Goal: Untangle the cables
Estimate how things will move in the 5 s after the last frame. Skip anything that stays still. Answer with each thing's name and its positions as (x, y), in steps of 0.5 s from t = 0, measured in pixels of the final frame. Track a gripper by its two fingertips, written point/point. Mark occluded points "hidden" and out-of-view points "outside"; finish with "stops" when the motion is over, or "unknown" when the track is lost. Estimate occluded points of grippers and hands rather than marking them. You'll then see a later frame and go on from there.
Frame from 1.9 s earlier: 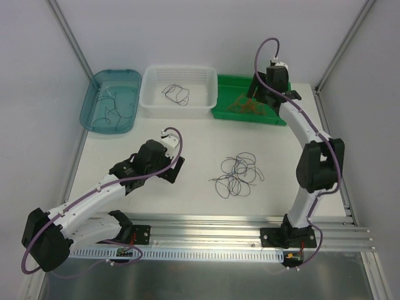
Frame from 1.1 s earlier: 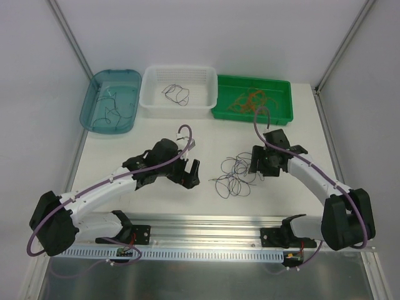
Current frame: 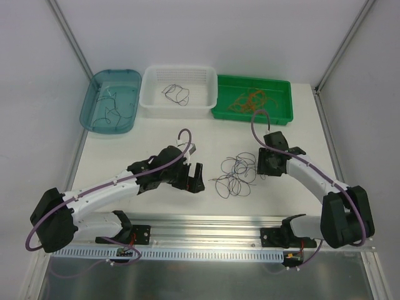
thin black cable: (244, 170) (243, 162) (235, 146) (230, 140) (230, 141) (231, 142) (231, 143) (229, 144) (224, 156) (206, 156) (205, 157)
thin black cable: (232, 179) (232, 179) (230, 179) (229, 179) (229, 179) (229, 179) (229, 179) (230, 179) (229, 179) (213, 182) (215, 182)
thin dark purple cable: (238, 170) (238, 170) (235, 170) (234, 171) (234, 171) (234, 172) (234, 172) (234, 173) (236, 178) (219, 182) (219, 181)
robot's left gripper: (186, 182)/(204, 188) (185, 181)/(204, 188) (186, 173)/(204, 181) (203, 157)/(218, 171) (228, 148)/(242, 165) (236, 147)/(250, 162) (245, 149)/(251, 156) (239, 147)/(240, 147) (224, 141)/(224, 141) (212, 142)/(213, 142) (208, 141)/(209, 141)
robot's right gripper: (259, 173)/(268, 174) (260, 153)/(260, 153) (249, 113)/(249, 113) (231, 116)/(231, 116) (229, 117)/(229, 117) (234, 117)/(234, 117) (234, 123)/(234, 123) (233, 126)/(233, 126) (242, 143)/(256, 143) (222, 168)/(233, 164) (209, 170)/(215, 166)

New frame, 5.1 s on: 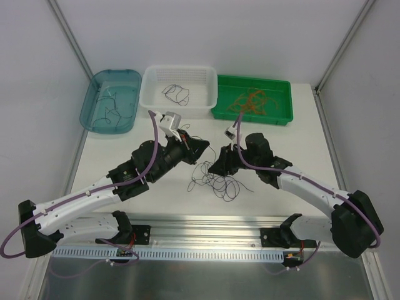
thin black cable: (204, 157) (201, 154) (178, 151) (143, 162) (119, 173) (134, 118) (115, 96) (110, 94) (116, 103) stops
thin black cable: (216, 182) (221, 182) (236, 166) (274, 162) (265, 174) (256, 183) (256, 185) (256, 186) (256, 186) (249, 184) (228, 184)
thin dark purple cable: (219, 181) (221, 181) (241, 158) (289, 141) (274, 171) (261, 180) (259, 184) (258, 184) (258, 184) (253, 185) (237, 186)
thin dark purple cable: (228, 187) (227, 188) (232, 184) (244, 186) (247, 184) (246, 186) (246, 186) (246, 186) (246, 186) (241, 186) (223, 186)
robot's left gripper: (208, 141)/(209, 141) (176, 132)/(176, 132) (134, 150)/(135, 150) (107, 156)/(108, 156) (114, 133)/(114, 132) (105, 84)/(105, 84) (86, 50)/(87, 50) (84, 59)/(84, 59) (94, 95)/(103, 92) (108, 102)/(130, 95) (143, 145)/(161, 146)
robot's right gripper: (209, 170)/(213, 167) (220, 166)/(220, 166) (258, 142)/(258, 142) (308, 125)/(308, 125) (262, 155)/(262, 155) (238, 183)/(241, 183) (228, 182)/(245, 179) (231, 184)/(249, 180) (234, 182)/(253, 178) (253, 174)/(272, 178) (224, 187)/(238, 186)

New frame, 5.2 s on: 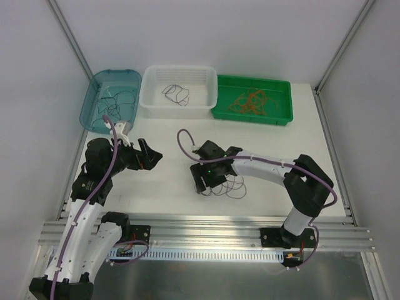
thin black cable: (219, 184) (188, 184) (188, 184) (189, 185) (189, 185) (182, 181) (155, 156) (120, 125) (112, 99) (111, 107) (110, 112)
thin dark purple cable: (231, 187) (219, 189) (219, 189) (219, 189) (219, 189) (222, 188) (236, 181) (252, 175) (246, 177) (240, 180) (232, 176)
thin dark purple cable: (216, 186) (197, 188) stops
robot's left gripper: (143, 152)/(162, 153) (156, 160)/(173, 162) (159, 171)/(177, 166) (167, 184)/(179, 177) (173, 183)/(175, 182) (170, 172)/(170, 172) (138, 143)/(139, 143) (115, 107)/(116, 107) (101, 75)/(101, 75) (94, 85)/(97, 84) (101, 105)/(121, 96)
robot's right gripper: (199, 191)/(212, 186) (209, 188)/(224, 180) (218, 187)/(234, 182) (215, 189)/(230, 184) (208, 193)/(223, 189) (218, 191)/(219, 191) (246, 179)/(246, 179) (256, 172)/(256, 172) (249, 178)/(249, 178) (241, 182)/(241, 182) (237, 178)/(237, 178)

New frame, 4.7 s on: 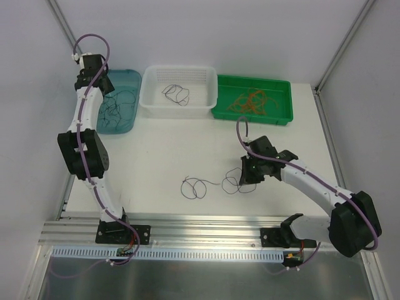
thin dark purple cable: (238, 181) (229, 173) (221, 169) (214, 168) (209, 166) (206, 158) (197, 128) (181, 84) (178, 91) (176, 97) (176, 97)
robot's left gripper: (96, 94)/(106, 90) (118, 109)/(140, 102) (180, 152)/(197, 155) (197, 166)/(215, 168) (208, 164)/(209, 164) (203, 148)/(204, 148) (186, 113)/(187, 113) (176, 73)/(177, 73) (162, 81)/(180, 77) (166, 122)/(187, 122) (181, 181)/(201, 183)
robot's right gripper: (240, 183)/(240, 183) (234, 175)/(234, 175) (228, 164)/(228, 164) (221, 166)/(221, 166) (220, 169)/(220, 169) (221, 174)/(232, 171) (219, 174)/(234, 163) (216, 174)/(231, 162) (217, 177)/(233, 166) (222, 179)/(239, 170) (230, 178)/(249, 171)

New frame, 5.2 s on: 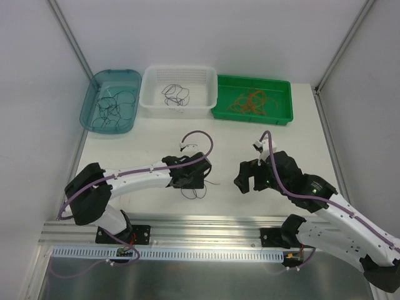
thin dark purple cable: (197, 187) (197, 187) (194, 186) (194, 129) (196, 95) (197, 81) (191, 75) (188, 83) (186, 94) stops
robot's left gripper: (185, 184)/(199, 185) (190, 188)/(197, 187) (192, 186)/(192, 186) (190, 107)/(190, 107) (182, 74)/(183, 74) (193, 55)/(194, 55) (181, 39)/(182, 39) (168, 78)/(181, 75) (147, 92)/(168, 88) (113, 148)/(137, 147) (80, 178)/(106, 171)
robot's right gripper: (235, 180)/(255, 173) (239, 182)/(259, 175) (239, 182)/(259, 175) (240, 181)/(260, 174) (240, 181)/(261, 174) (237, 180)/(257, 173) (236, 181)/(256, 173) (233, 182)/(253, 174) (238, 179)/(260, 172) (267, 167)/(292, 167) (304, 174)/(330, 179)

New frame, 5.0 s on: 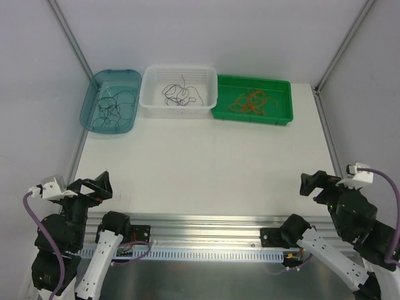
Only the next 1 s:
robot's left gripper: (80, 178)/(106, 171) (75, 185)/(100, 174) (75, 187)/(99, 175)
robot's right gripper: (304, 174)/(330, 179) (316, 180)/(341, 186) (312, 180)/(336, 186)

